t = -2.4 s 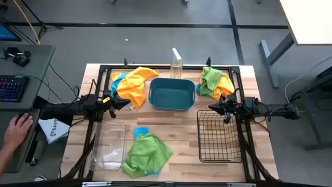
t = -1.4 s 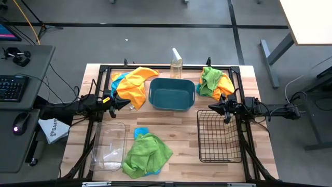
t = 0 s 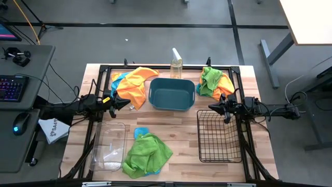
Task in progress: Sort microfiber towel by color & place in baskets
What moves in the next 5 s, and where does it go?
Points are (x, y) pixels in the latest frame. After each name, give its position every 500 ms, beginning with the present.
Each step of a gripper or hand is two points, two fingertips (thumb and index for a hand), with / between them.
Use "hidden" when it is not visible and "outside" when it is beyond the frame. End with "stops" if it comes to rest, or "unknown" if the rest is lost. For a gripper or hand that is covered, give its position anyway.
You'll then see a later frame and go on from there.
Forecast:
orange towel: (134, 86) (134, 86) (134, 86) (134, 86) (134, 86) (136, 86) (137, 82) (157, 80) (171, 80) (174, 89) (171, 96)
robot's left gripper: (131, 102)/(131, 102) (127, 94)/(127, 94) (130, 85)/(130, 85) (121, 84)/(124, 85) (121, 80)/(125, 81) (127, 83)/(131, 83) (126, 69)/(126, 69) (137, 48)/(137, 48) (173, 72)/(173, 72) (176, 85)/(176, 85) (168, 85)/(168, 85)

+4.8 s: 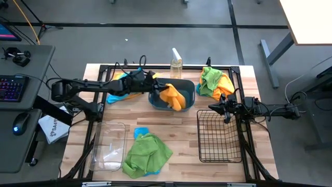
blue towel: (126, 86) (126, 86) (126, 86) (126, 86) (126, 86) (132, 82) (131, 94) (118, 121) (96, 147) (97, 151) (104, 149)
robot's left gripper: (169, 87)/(169, 87) (165, 82)/(166, 85) (157, 77)/(160, 84) (131, 87)/(135, 92) (128, 88)/(132, 93) (131, 82)/(131, 82) (119, 83)/(119, 83) (105, 114)/(105, 114) (92, 136)/(92, 136) (95, 142)/(95, 142) (94, 143)/(94, 143)

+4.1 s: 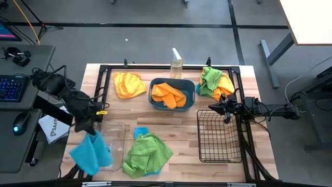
blue towel: (91, 153) (99, 151) (106, 149) (112, 147) stops
robot's left gripper: (96, 134)/(96, 134) (91, 143)/(91, 143) (100, 142)/(100, 142) (113, 138)/(113, 138) (110, 139)/(110, 142) (115, 134)/(115, 142) (139, 125)/(136, 133) (143, 137)/(141, 144) (144, 139)/(144, 140) (145, 129)/(145, 130) (142, 136)/(141, 143)

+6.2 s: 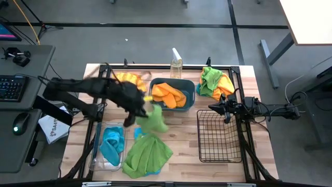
green towel: (152, 119) (156, 109) (160, 98) (161, 93) (159, 91) (177, 102) (200, 116) (222, 133) (220, 136) (215, 137) (215, 138)
robot's left gripper: (147, 116)/(147, 116) (155, 98)/(155, 98) (160, 88)/(160, 88) (156, 83)/(156, 83) (157, 80)/(157, 80) (154, 73)/(155, 77) (141, 76)/(143, 82) (143, 74)/(145, 80) (143, 75)/(146, 80) (143, 78)/(145, 83) (144, 87)/(145, 92)
robot's right gripper: (208, 107)/(208, 107) (221, 84)/(221, 84) (196, 79)/(196, 79) (168, 90)/(171, 81) (156, 91)/(161, 79) (164, 83)/(164, 82) (208, 92)/(208, 92) (219, 130)/(219, 130) (216, 133)/(221, 131) (203, 134)/(209, 129) (169, 141)/(171, 132)

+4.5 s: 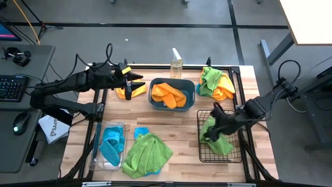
green towel: (146, 156) (146, 156) (146, 156) (145, 156) (145, 156) (155, 149) (165, 124) (198, 113) (219, 112) (218, 126) (216, 136)
blue towel: (146, 152) (146, 152) (146, 152) (146, 152) (146, 152) (157, 145) (165, 139) (168, 136) stops
robot's left gripper: (143, 78)/(145, 83) (144, 87)/(145, 92) (144, 88)/(145, 93) (144, 87)/(145, 93) (144, 87)/(145, 93) (142, 80)/(144, 86) (142, 76)/(144, 82) (141, 71)/(143, 77) (141, 67)/(143, 73) stops
robot's right gripper: (203, 134)/(209, 129) (169, 141)/(171, 132) (165, 153)/(164, 143) (164, 151)/(163, 143) (167, 149)/(167, 145) (173, 134)/(173, 133) (169, 107)/(169, 107) (217, 95)/(217, 95) (238, 90)/(238, 90) (230, 125)/(230, 125) (223, 140)/(223, 140)

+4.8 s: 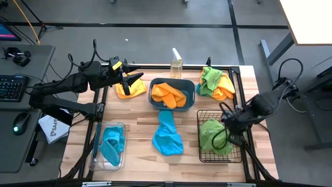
green towel: (210, 81) (210, 81) (210, 81) (210, 81) (210, 81) (210, 81) (210, 76) (224, 104) (230, 129) (221, 136) (217, 137)
hand on the right: outside outside outside outside outside outside outside outside outside (293, 147)/(285, 152) (282, 90)/(275, 96)
robot's left gripper: (141, 67)/(143, 73) (141, 67)/(143, 73) (141, 67)/(143, 73) (141, 67)/(144, 73) (145, 78)/(145, 83) (145, 82)/(145, 87) (144, 77)/(145, 83) (143, 70)/(145, 76) stops
robot's right gripper: (231, 134)/(231, 134) (218, 143)/(218, 143) (222, 139)/(225, 134) (211, 96)/(221, 93) (211, 72)/(218, 76) (206, 75)/(212, 78) (211, 64)/(211, 64) (231, 97)/(231, 97) (217, 125)/(217, 125) (223, 135)/(223, 135) (215, 134)/(217, 131)

